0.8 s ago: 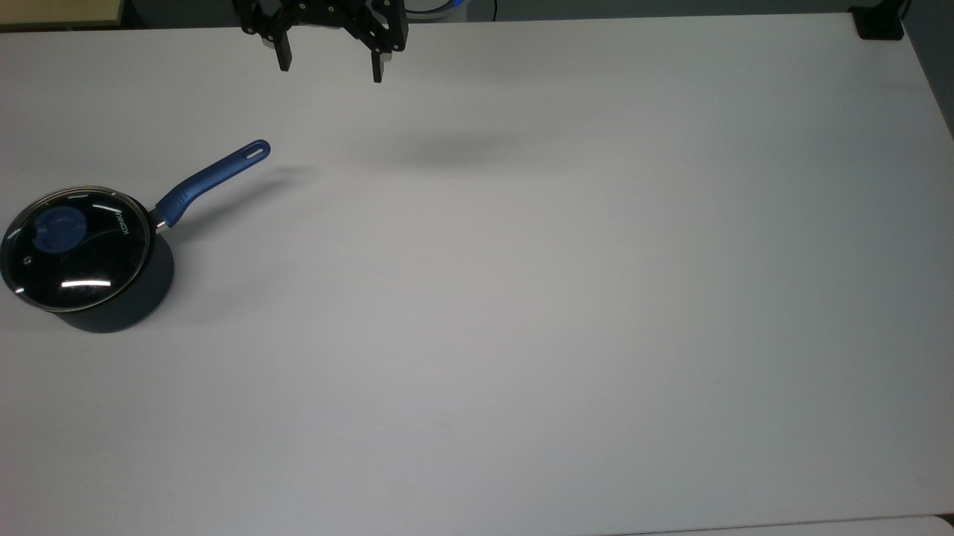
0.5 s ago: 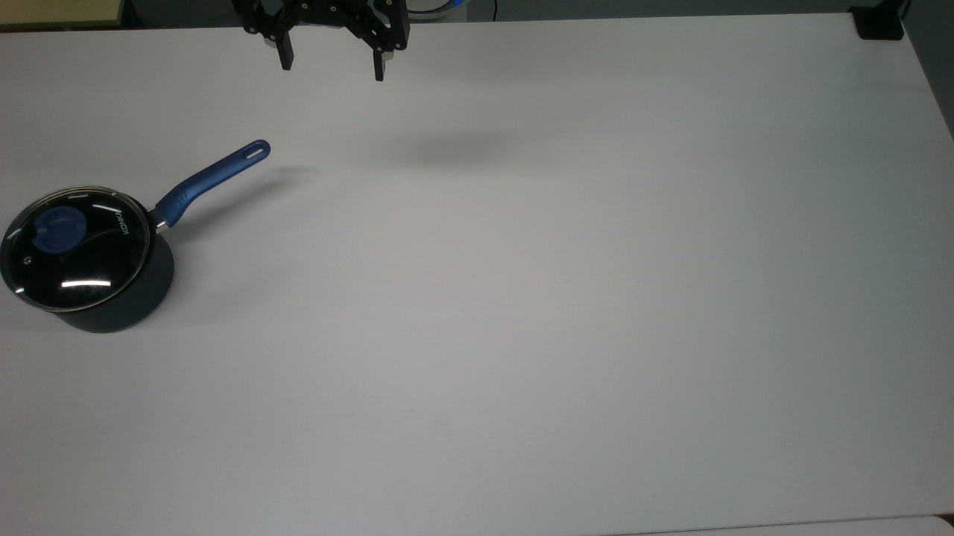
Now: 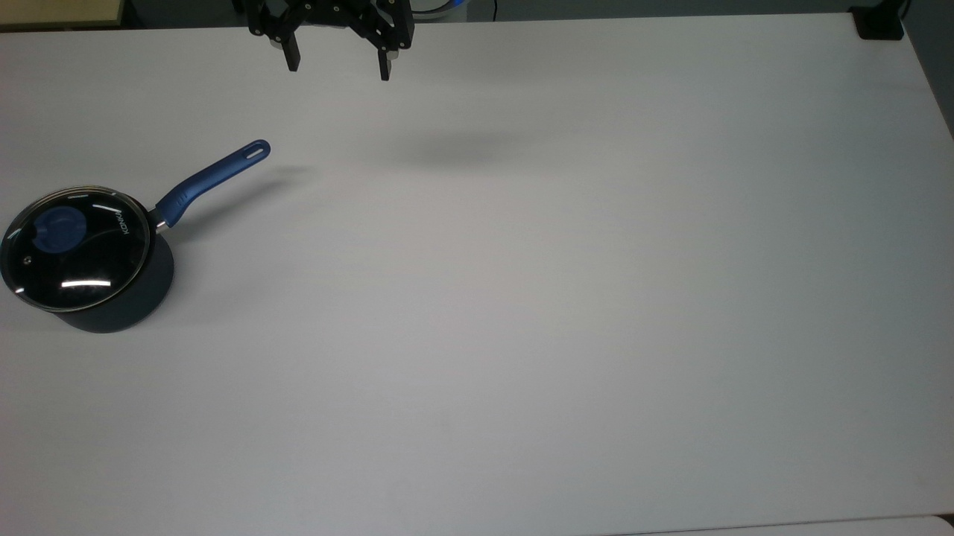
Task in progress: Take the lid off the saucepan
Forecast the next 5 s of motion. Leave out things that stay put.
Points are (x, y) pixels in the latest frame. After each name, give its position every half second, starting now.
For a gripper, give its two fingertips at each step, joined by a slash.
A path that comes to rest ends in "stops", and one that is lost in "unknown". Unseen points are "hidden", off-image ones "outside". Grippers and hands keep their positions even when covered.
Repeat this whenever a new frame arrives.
glass lid with blue knob: (75, 247) (75, 247) (75, 247) (75, 247) (75, 247) (68, 241) (117, 210) (307, 140) (375, 168) (413, 193) (420, 202)
gripper: (292, 70)/(385, 79) (219, 87)/(264, 110) (137, 123)/(143, 161) (57, 189)/(56, 241) (60, 209)/(71, 260) (56, 213)/(69, 254) (100, 187)/(122, 222) (286, 120)/(329, 156) (359, 150)/(400, 179) (392, 172)/(439, 198) (372, 160)/(435, 189)

